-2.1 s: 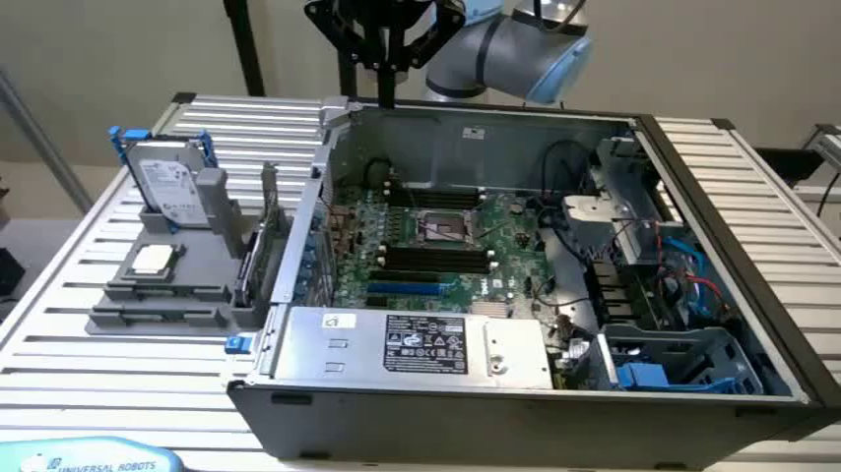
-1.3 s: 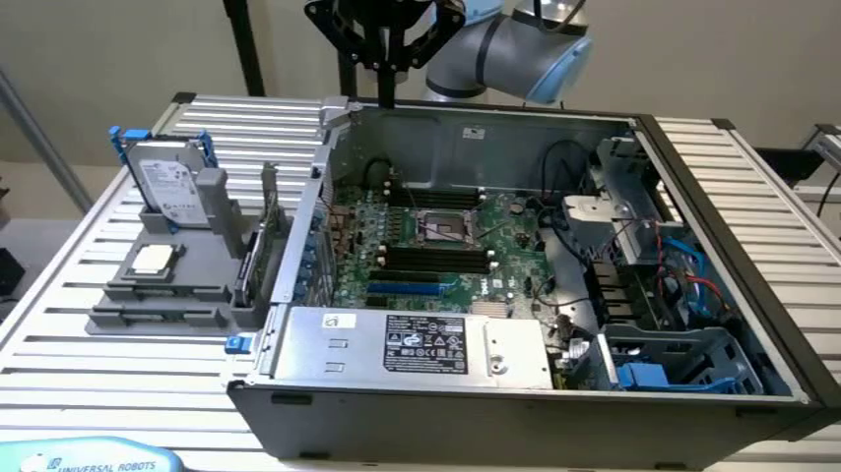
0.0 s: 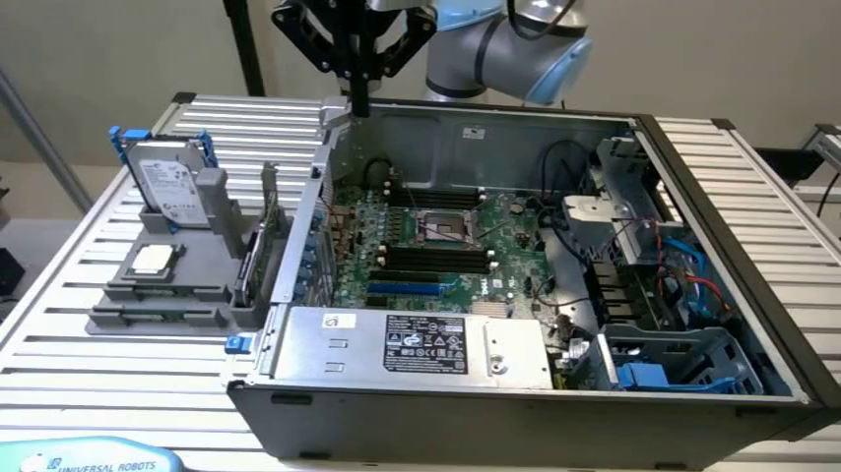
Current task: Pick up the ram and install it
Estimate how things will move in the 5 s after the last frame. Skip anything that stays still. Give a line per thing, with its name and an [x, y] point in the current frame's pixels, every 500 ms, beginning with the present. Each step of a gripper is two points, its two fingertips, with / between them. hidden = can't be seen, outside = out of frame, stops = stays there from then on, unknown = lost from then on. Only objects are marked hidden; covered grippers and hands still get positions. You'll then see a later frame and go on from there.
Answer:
gripper: [364, 110]/[363, 110] [338, 116]/[338, 116] [314, 123]/[313, 123] [289, 129]/[289, 129] [265, 134]/[264, 134] [240, 139]/[239, 139] [215, 144]/[215, 144] [191, 150]/[190, 150] [167, 155]/[166, 155] [144, 162]/[144, 161] [122, 168]/[121, 168]

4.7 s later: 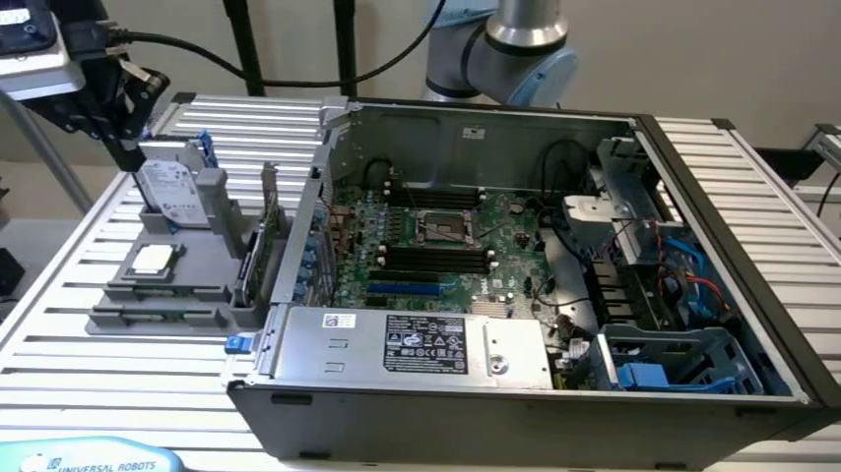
gripper: [135, 164]/[134, 164] [112, 171]/[111, 171] [98, 181]/[97, 181] [96, 185]/[95, 185] [95, 185]/[95, 185] [96, 185]/[95, 185] [95, 185]/[95, 185] [96, 186]/[95, 186] stops

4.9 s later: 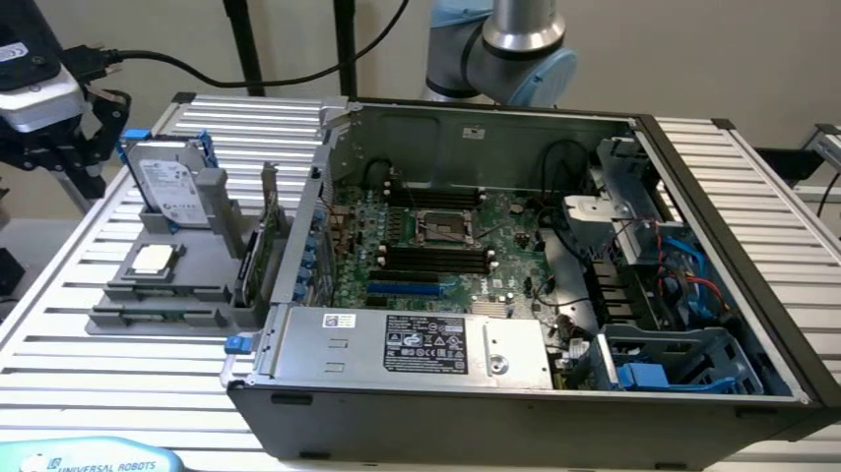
gripper: [97, 191]/[96, 191] [97, 193]/[96, 193] [98, 196]/[97, 196] [98, 198]/[98, 198] [99, 201]/[98, 201] [99, 203]/[99, 204] [100, 206]/[99, 207] [101, 210]/[100, 210] [102, 213]/[101, 213] [103, 216]/[102, 217] [104, 220]/[103, 220]

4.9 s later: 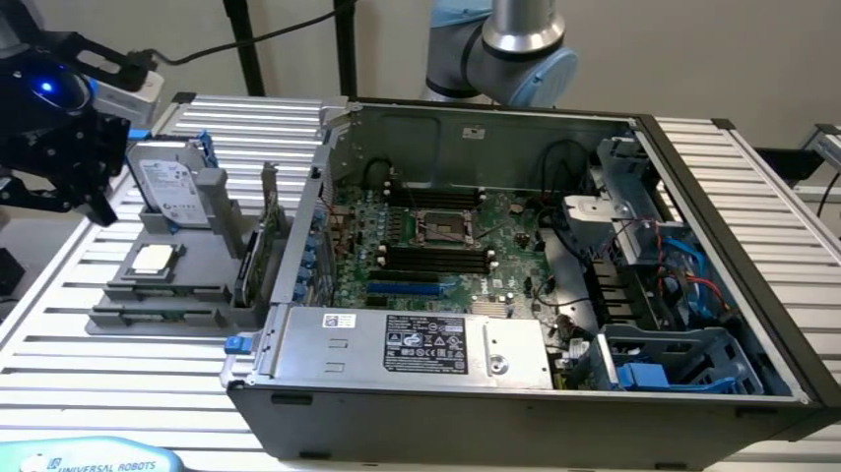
gripper: [104, 219]/[103, 219] [105, 222]/[104, 223] [106, 226]/[105, 226] [107, 229]/[107, 230] [109, 233]/[109, 233] [112, 235]/[112, 236] [117, 239]/[117, 239] [119, 240]/[118, 242] [123, 238]/[117, 249] [127, 241]/[120, 257] [131, 247]/[123, 263]

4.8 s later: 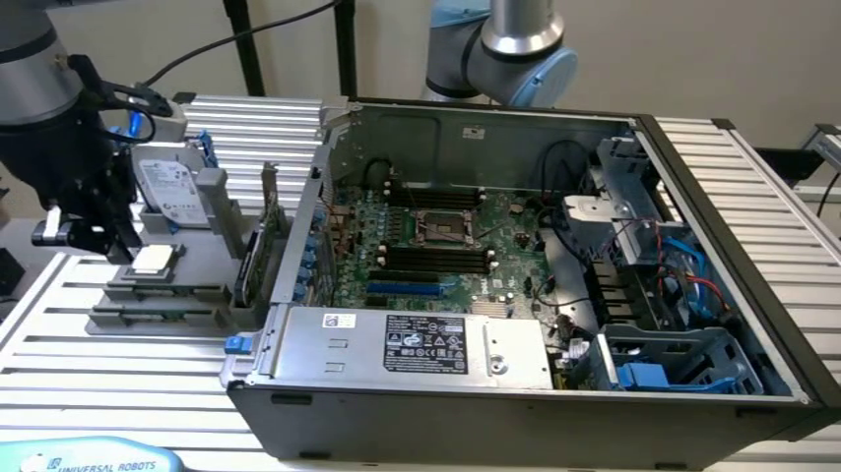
gripper: [129, 245]/[122, 260] [133, 251]/[125, 266] [136, 257]/[129, 272] [138, 263]/[131, 279] [142, 271]/[135, 287] [147, 280]/[141, 295] [153, 287]/[147, 303] [157, 293]/[151, 309] [160, 298]/[154, 314] [163, 303]/[157, 318] [164, 306]/[159, 321]

